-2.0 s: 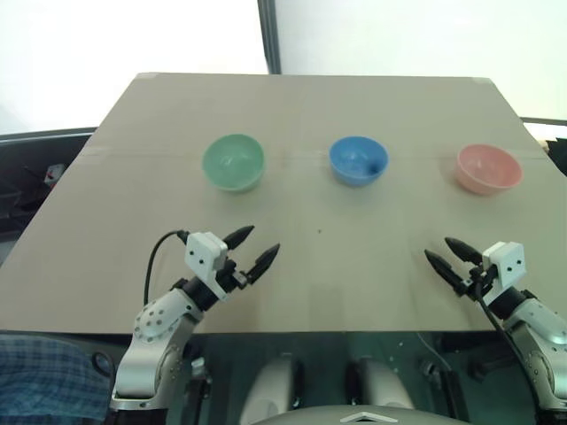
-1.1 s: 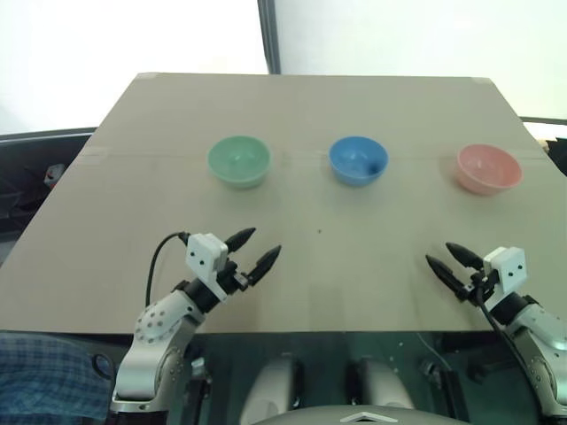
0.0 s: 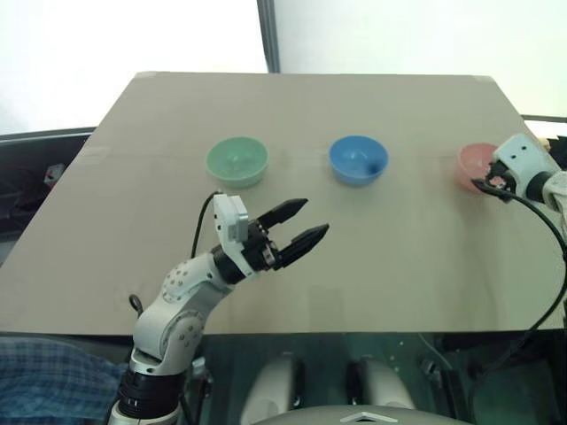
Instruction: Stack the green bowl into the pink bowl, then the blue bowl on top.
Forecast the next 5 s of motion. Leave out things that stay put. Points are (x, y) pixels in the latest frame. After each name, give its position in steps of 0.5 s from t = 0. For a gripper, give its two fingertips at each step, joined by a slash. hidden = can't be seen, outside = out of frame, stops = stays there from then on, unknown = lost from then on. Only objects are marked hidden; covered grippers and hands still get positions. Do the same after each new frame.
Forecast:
pink bowl: (489, 169) (489, 167) (482, 168) (371, 201) (349, 214) stops
green bowl: (237, 162) (237, 162) (237, 162) (237, 162) (237, 162) (237, 162) (237, 162) (237, 162) (234, 161) (231, 163) (282, 160)
left gripper: (308, 199)/(329, 225) (306, 197)/(329, 221) (306, 197)/(329, 221) (277, 230)/(299, 256) (275, 228)/(296, 254) (274, 218)/(296, 243) (250, 160)/(272, 187) (243, 163)/(265, 185) (241, 175)/(256, 189) (242, 178)/(254, 187) (284, 180)/(293, 191)
right gripper: (488, 165)/(470, 181) (470, 177)/(456, 196) (461, 183)/(453, 192) (371, 225)/(365, 237) (337, 220)/(340, 254) (344, 200)/(338, 247) (377, 132)/(360, 178) (412, 104)/(387, 150) (435, 104)/(410, 153) (445, 129)/(422, 178) (447, 135)/(425, 184)

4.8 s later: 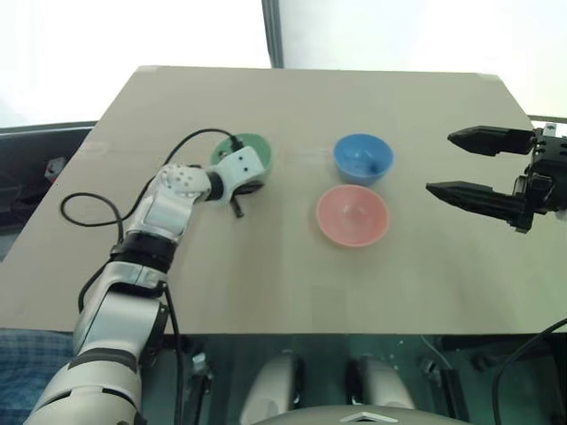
pink bowl: (350, 216) (350, 216) (351, 215) (352, 215) (353, 215) (349, 215) (343, 219) (336, 222) (336, 222) (340, 222) (344, 222)
green bowl: (241, 160) (343, 159) (349, 197) (353, 212) (354, 212) (351, 212) (344, 216) (336, 219) (336, 220) (341, 220) (344, 220)
blue bowl: (359, 160) (359, 160) (359, 160) (359, 160) (359, 160) (355, 159) (351, 158) (365, 154) (363, 107) (352, 146) (350, 175)
left gripper: (253, 176)/(264, 184) (329, 185)/(336, 201) (350, 190)/(340, 220) (316, 147)/(316, 181) (252, 125)/(268, 154) (210, 129)/(233, 155) (198, 136)/(222, 161) (199, 140)/(223, 165) (213, 141)/(235, 166) (229, 150)/(245, 179) (234, 166)/(249, 195)
right gripper: (447, 137)/(426, 186) (447, 133)/(423, 182) (443, 133)/(420, 183) (439, 135)/(413, 179) (399, 134)/(380, 174) (364, 152)/(351, 176) (354, 171)/(349, 186) (353, 176)/(352, 188) (356, 138)/(348, 147) (358, 173)/(348, 190) (386, 187)/(377, 210)

